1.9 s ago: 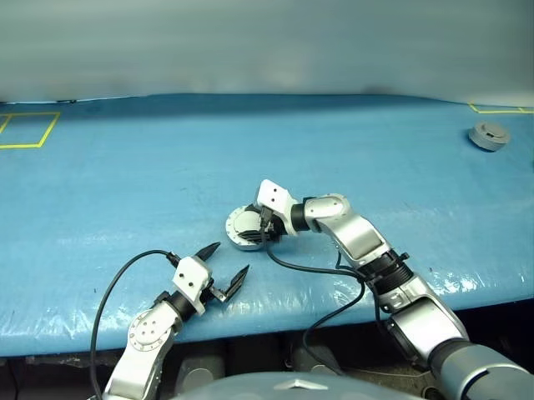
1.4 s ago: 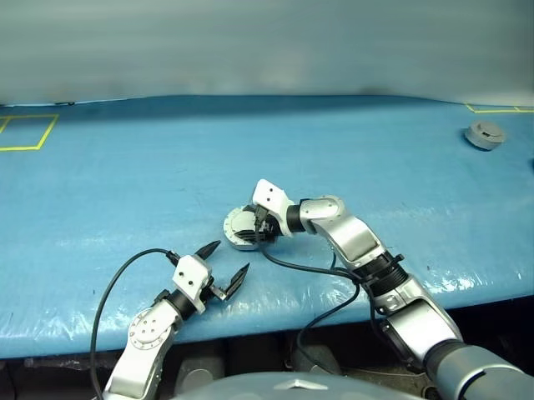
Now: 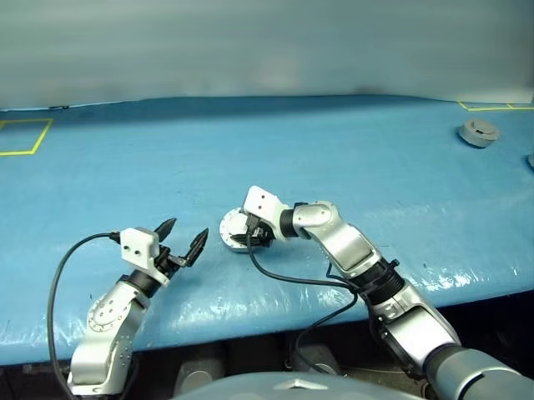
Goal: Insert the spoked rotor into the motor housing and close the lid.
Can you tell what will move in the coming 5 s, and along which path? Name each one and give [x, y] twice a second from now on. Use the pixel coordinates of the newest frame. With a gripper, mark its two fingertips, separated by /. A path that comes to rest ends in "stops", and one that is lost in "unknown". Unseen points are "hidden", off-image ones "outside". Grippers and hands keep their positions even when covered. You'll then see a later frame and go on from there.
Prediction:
left gripper: [176, 218]/[208, 228] [196, 235]/[225, 252] [211, 244]/[239, 265] [218, 245]/[247, 268] [220, 246]/[248, 269] [222, 247]/[249, 270] [221, 248]/[249, 269] [216, 249]/[239, 266] [214, 251]/[232, 265] stops
right gripper: [231, 238]/[239, 212] [230, 238]/[236, 211] [230, 238]/[235, 211] [230, 238]/[235, 211] [231, 238]/[235, 211] [232, 239]/[236, 211] [233, 241]/[235, 214] [232, 242]/[233, 214] [233, 242]/[233, 214] [233, 245]/[232, 217] [229, 246]/[228, 219]

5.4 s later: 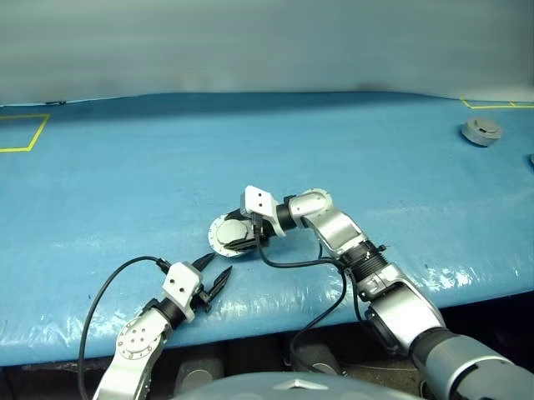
round gray motor lid: [231, 234] [235, 230] [230, 226] [226, 222] [224, 224] stops
round gray motor housing: [234, 237] [236, 235] [231, 232] [227, 229] stops
right gripper: [224, 246]/[224, 219] [228, 242]/[227, 215] [222, 237]/[223, 211] [217, 232]/[222, 207] [215, 234]/[221, 209] stops

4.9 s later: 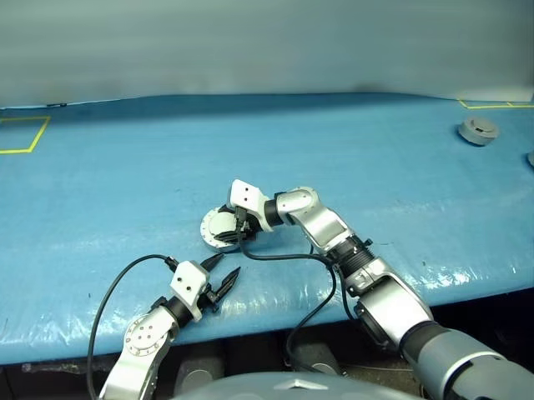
round gray motor lid: [223, 226] [220, 227] [219, 227] [219, 230] [214, 239] [211, 229] [212, 223] stops
round gray motor housing: [224, 231] [221, 232] [220, 233] [221, 233] [218, 235] [214, 232] [212, 229] stops
right gripper: [214, 237]/[218, 211] [212, 238]/[216, 211] [211, 238]/[214, 212] [212, 241]/[214, 214] [209, 253]/[207, 226] [203, 241]/[206, 214] [203, 233]/[209, 207] [202, 232]/[208, 207] [200, 233]/[208, 208] stops

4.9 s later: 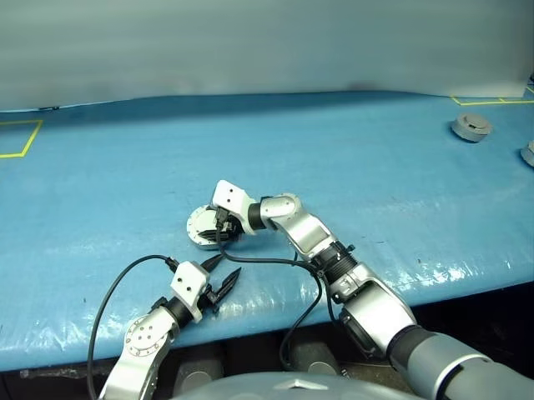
round gray motor lid: [209, 224] [207, 223] [209, 223] [212, 221] [213, 221] [214, 220] [216, 220] [218, 221] [221, 222] [226, 223] [229, 223]
round gray motor housing: [209, 229] [208, 228] [210, 227] [212, 226] [214, 226] [215, 226] [216, 226] [219, 227] [222, 227] [227, 227] [229, 227]
left gripper: [224, 254]/[241, 267] [222, 253]/[241, 265] [223, 252]/[240, 265] [223, 252]/[240, 265] [211, 240]/[224, 252] [193, 211]/[196, 220] [197, 212]/[195, 221] [203, 217]/[200, 226] [206, 217]/[204, 227] [212, 218]/[209, 227] [215, 218]/[211, 227]
right gripper: [198, 234]/[206, 208] [196, 232]/[205, 207] [197, 232]/[206, 207] [201, 231]/[208, 206] [202, 230]/[210, 205] [203, 229]/[210, 205] [203, 229]/[212, 204] [206, 230]/[213, 206] [209, 230]/[217, 206] [216, 231]/[226, 205] [222, 231]/[236, 204]

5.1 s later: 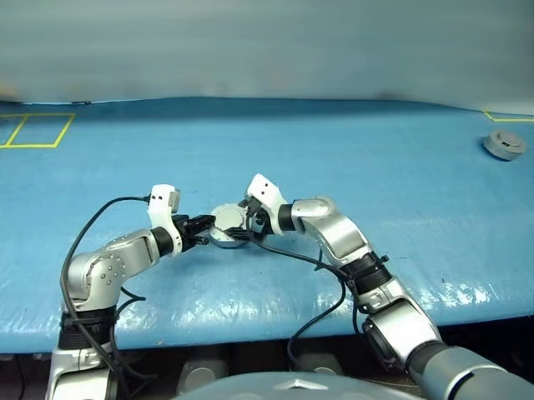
round gray motor lid: [229, 223] [231, 223] [231, 223] [230, 223] [228, 223] [225, 223] [235, 218] [240, 193] [214, 188] [209, 197] [207, 196]
round gray motor housing: [229, 227] [231, 228] [231, 228] [230, 228] [229, 227] [227, 228] [238, 223] [242, 200] [215, 194] [211, 202] [208, 201]
left gripper: [215, 217]/[212, 227] [217, 214]/[214, 226] [217, 214]/[214, 226] [218, 214]/[214, 226] [216, 214]/[213, 226] [211, 212]/[208, 223] [205, 206]/[202, 218] [201, 205]/[203, 224] [212, 197]/[217, 216] [208, 189]/[214, 208] [211, 182]/[213, 198]
right gripper: [223, 231]/[238, 204] [247, 227]/[266, 212] [246, 221]/[261, 219] [244, 218]/[253, 227] [236, 219]/[243, 232] [239, 225]/[245, 234] [250, 221]/[255, 232] [255, 199]/[259, 210] [231, 194]/[235, 205] [227, 202]/[231, 213] [232, 211]/[241, 218]

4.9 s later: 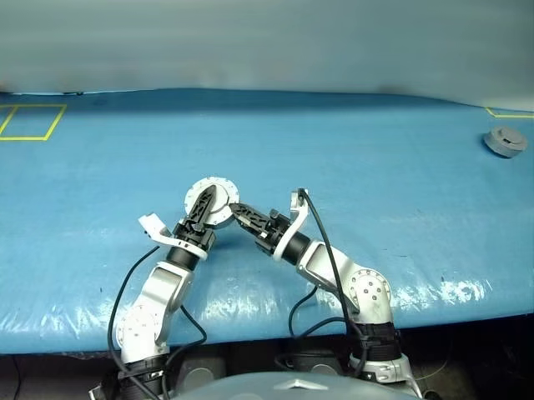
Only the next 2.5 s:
round gray motor lid: [211, 200] [190, 179] [184, 168] [175, 167] [171, 178] [180, 172]
round gray motor housing: [213, 205] [191, 185] [186, 174] [176, 172] [173, 184] [182, 177]
left gripper: [214, 185]/[217, 202] [196, 168]/[197, 184] [196, 158]/[193, 174] [189, 157]/[184, 171] [184, 229]/[185, 235] [182, 203]/[218, 219]
right gripper: [229, 205]/[234, 216] [247, 235]/[270, 226] [252, 240]/[280, 227] [254, 239]/[282, 227] [246, 248]/[274, 233] [250, 237]/[280, 217]

